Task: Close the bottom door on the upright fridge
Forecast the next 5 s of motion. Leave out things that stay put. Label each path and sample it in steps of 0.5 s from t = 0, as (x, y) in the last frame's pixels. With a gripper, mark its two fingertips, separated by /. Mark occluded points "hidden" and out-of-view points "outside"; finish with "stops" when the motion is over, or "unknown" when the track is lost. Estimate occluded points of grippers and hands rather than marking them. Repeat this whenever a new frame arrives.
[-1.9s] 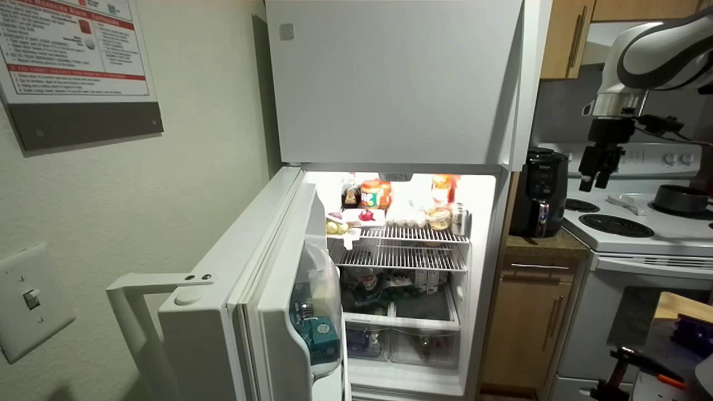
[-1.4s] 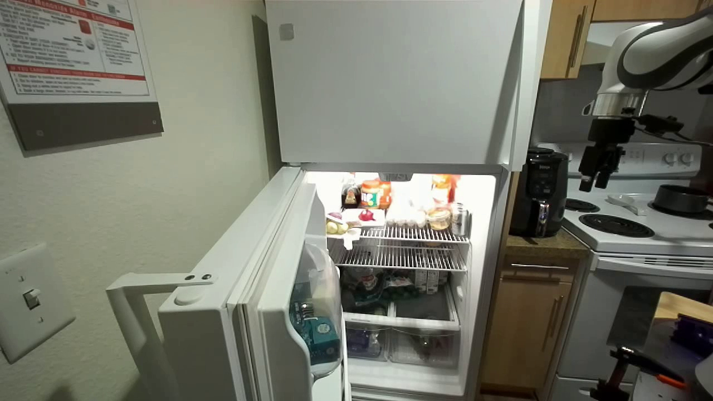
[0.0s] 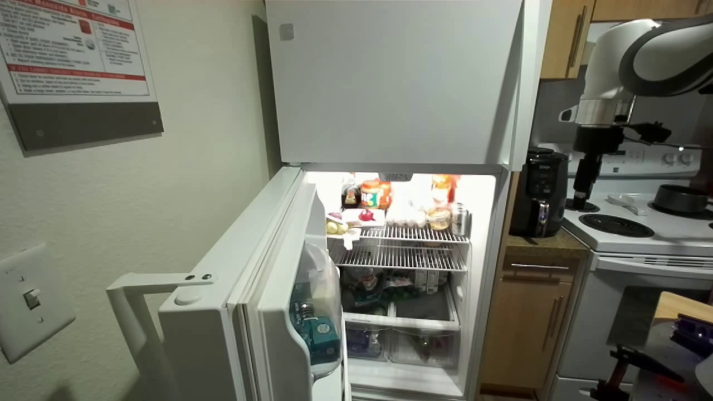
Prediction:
gripper: (584, 199)/(578, 208) (559, 205)/(565, 219) (537, 232)/(553, 256) (504, 252)/(521, 280) (476, 262)/(491, 293) (455, 278)/(467, 312) (446, 282)/(457, 316) (446, 282)/(457, 316) (441, 282)/(452, 316) (385, 278)/(389, 313) (341, 284)/(339, 318)

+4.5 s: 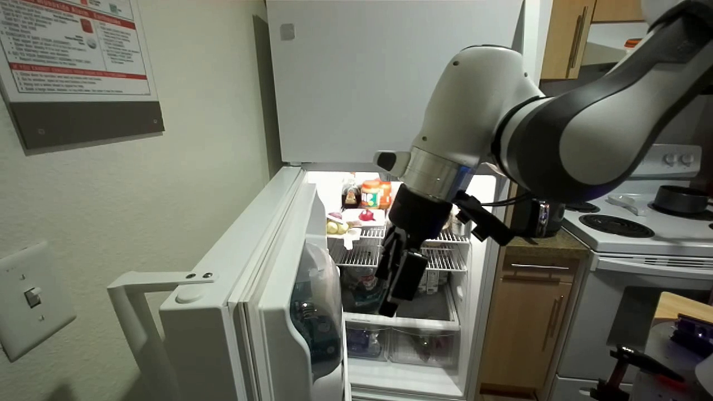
gripper: (381, 278)/(385, 312) (340, 285)/(338, 318) (337, 287)/(335, 320) (333, 278)/(332, 313) (312, 237)/(305, 263) (282, 209)/(267, 229) (251, 209)/(224, 224) (223, 225)/(186, 240) (204, 239)/(160, 256) (195, 254)/(150, 276) (199, 228)/(158, 245)

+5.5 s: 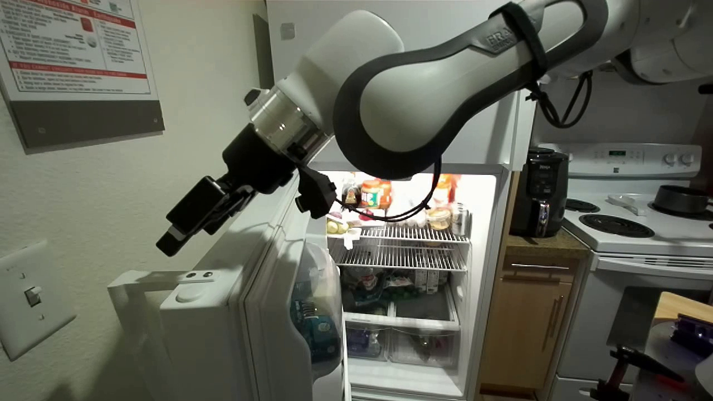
white lower fridge door: (254, 310) (254, 310) (256, 310) (256, 310) (258, 310) (258, 310) (258, 310) (258, 310) (258, 310) (259, 310) (269, 310)
gripper: (206, 232)/(167, 250) (209, 247)/(173, 272) (217, 240)/(186, 268) (240, 230)/(214, 255) (246, 228)/(223, 252) (229, 223)/(199, 241) (204, 214)/(165, 228) (176, 247)/(129, 270) (182, 249)/(140, 275) (212, 234)/(179, 256) (219, 241)/(188, 265)

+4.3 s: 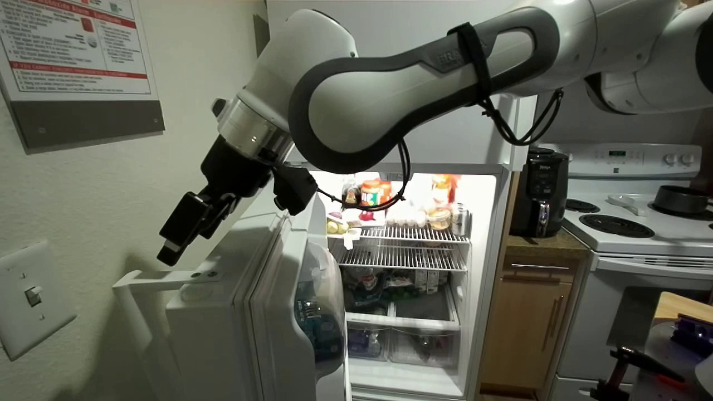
white lower fridge door: (258, 310) (261, 310) (288, 310) (318, 310) (344, 307) (362, 303) (375, 300) (388, 297) (397, 293) (402, 289) (400, 287)
gripper: (203, 236)/(168, 260) (217, 237)/(186, 261) (229, 254)/(201, 281) (257, 247)/(237, 273) (289, 204)/(273, 223) (321, 181)/(309, 196) (321, 198)/(314, 216) (321, 234)/(318, 258) (345, 238)/(344, 263) (361, 237)/(359, 261) (372, 232)/(361, 252)

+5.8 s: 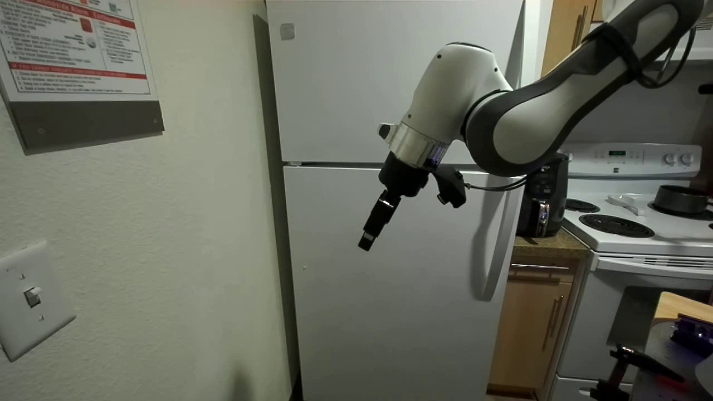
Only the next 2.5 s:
gripper: (376, 229)/(363, 247) (375, 217)/(359, 233) (389, 202)/(369, 216) (415, 209)/(395, 223) (429, 218)/(410, 233) (429, 218)/(410, 233)

